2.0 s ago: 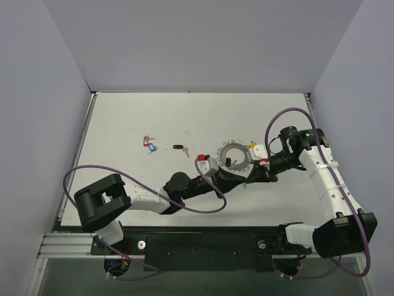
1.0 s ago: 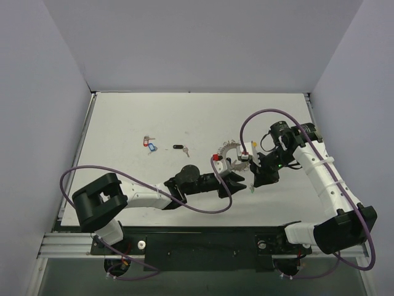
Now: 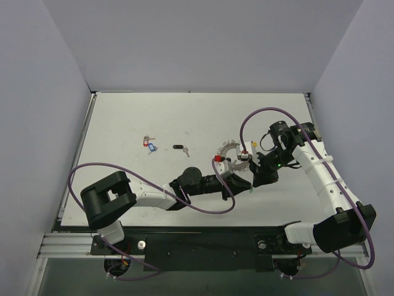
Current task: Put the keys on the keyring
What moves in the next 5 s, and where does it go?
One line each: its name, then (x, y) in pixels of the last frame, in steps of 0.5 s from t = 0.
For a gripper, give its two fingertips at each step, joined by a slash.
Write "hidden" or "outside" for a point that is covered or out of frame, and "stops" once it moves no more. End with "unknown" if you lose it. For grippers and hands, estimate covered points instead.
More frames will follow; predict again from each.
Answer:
key with green tag: (251, 189) (252, 189) (244, 191) (243, 189) (243, 190) (244, 189) (244, 190) (244, 192) (248, 194) (250, 195) (251, 196)
robot's left gripper: (251, 184)/(251, 187) (251, 184)/(251, 184) (240, 186)/(240, 186) (241, 187)/(241, 187) (241, 186)/(241, 186) (242, 186)/(242, 186) (242, 185)/(242, 185) (242, 185)/(242, 185) (235, 172)/(239, 186) (239, 184)/(242, 195) (249, 185)/(251, 191)
robot's right gripper: (254, 187)/(254, 185) (254, 188)/(253, 185) (255, 189)/(252, 178) (249, 187)/(247, 181) (247, 188)/(246, 183) (245, 188)/(244, 185) (245, 189)/(244, 186) (245, 189)/(244, 187) (251, 193)/(250, 191) (255, 196)/(255, 195) (255, 197)/(255, 195)

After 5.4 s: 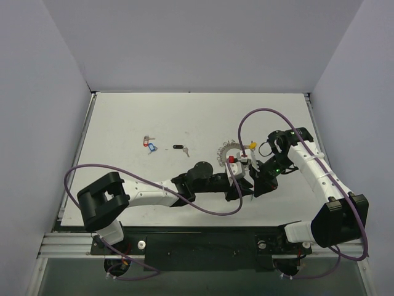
key with green tag: (252, 197) (252, 197) (252, 197) (251, 197) (249, 196) (239, 195) (237, 185) stops
robot's left gripper: (253, 187)/(254, 192) (254, 189)/(255, 192) (254, 188)/(255, 193) (252, 190)/(253, 194) (252, 192)/(252, 192) (241, 189)/(241, 189) (236, 179)/(236, 179) (238, 176)/(238, 176) stops
robot's right gripper: (255, 196)/(255, 195) (255, 196)/(255, 195) (255, 196)/(255, 195) (254, 196)/(253, 195) (254, 196)/(253, 194) (255, 193)/(254, 186) (246, 182)/(244, 172) (241, 180)/(240, 177) (240, 183)/(239, 180) (243, 183)/(243, 180) (243, 182)/(243, 179)

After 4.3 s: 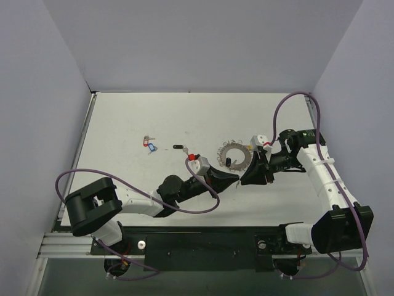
key with green tag: (238, 184) (239, 184) (239, 185) (238, 185) (238, 186) (240, 186) (240, 187) (240, 188) (240, 188) (240, 188) (243, 191)
robot's left gripper: (239, 177)/(239, 177) (239, 177)/(239, 177) (240, 178)/(240, 178) (241, 179)/(241, 179) (242, 179)/(242, 179) (241, 180)/(241, 180) (241, 181)/(241, 181) (241, 181)/(241, 181) (241, 182)/(241, 182) (240, 178)/(242, 184) (228, 166)/(232, 177)

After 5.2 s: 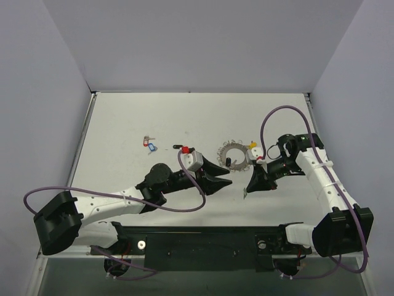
key with green tag: (245, 194) (246, 195) (246, 194) (246, 194) (246, 195) (245, 195) (245, 194) (246, 194) (245, 194) (248, 190) (252, 182)
robot's left gripper: (229, 172)/(232, 181) (239, 194)/(240, 201) (242, 189)/(243, 194) (244, 189)/(245, 192) (247, 189)/(247, 191) (247, 189)/(247, 190) (247, 190)/(247, 190) (247, 189)/(247, 189) (247, 189)/(247, 189) (237, 182)/(242, 193) (206, 155)/(215, 160)
robot's right gripper: (247, 192)/(246, 190) (248, 192)/(247, 191) (248, 192)/(247, 190) (248, 192)/(247, 190) (248, 192)/(247, 190) (248, 192)/(247, 190) (248, 191)/(247, 189) (248, 192)/(247, 189) (248, 191)/(247, 189) (248, 191)/(247, 189) (254, 184)/(254, 182)

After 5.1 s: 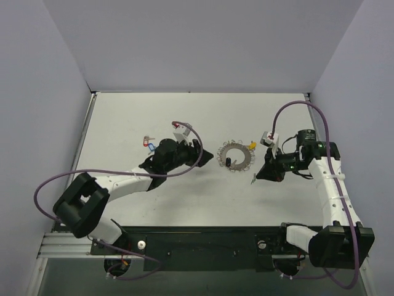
key with green tag: (254, 179) (260, 168) (262, 165) stops
metal disc with keyrings: (235, 156) (235, 156) (235, 156) (235, 156) (235, 156) (235, 156) (236, 156) (236, 156) (236, 160) (229, 170) (210, 182)
robot's left gripper: (204, 154)/(213, 156) (211, 160)/(219, 161) (215, 153)/(223, 154) (213, 156)/(219, 156) (227, 160)/(233, 162) (239, 166)/(243, 168) (239, 168)/(243, 170) (241, 170)/(241, 170) (234, 164)/(234, 164) (226, 158)/(226, 158) (217, 167)/(217, 167)
robot's right gripper: (257, 177)/(257, 176) (264, 163)/(265, 162) (265, 162)/(266, 161) stops

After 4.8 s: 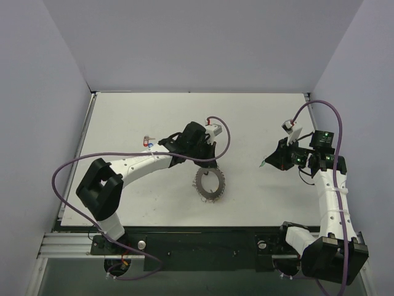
robot's left gripper: (216, 166)/(216, 166) (218, 162)/(220, 163) (206, 153)/(220, 161) (228, 172)/(237, 180) (229, 174)/(234, 177) (223, 167)/(228, 170) (224, 167)/(228, 170) (225, 169)/(229, 172) (226, 172)/(227, 172) (225, 172)/(225, 172) (223, 172)/(223, 172)

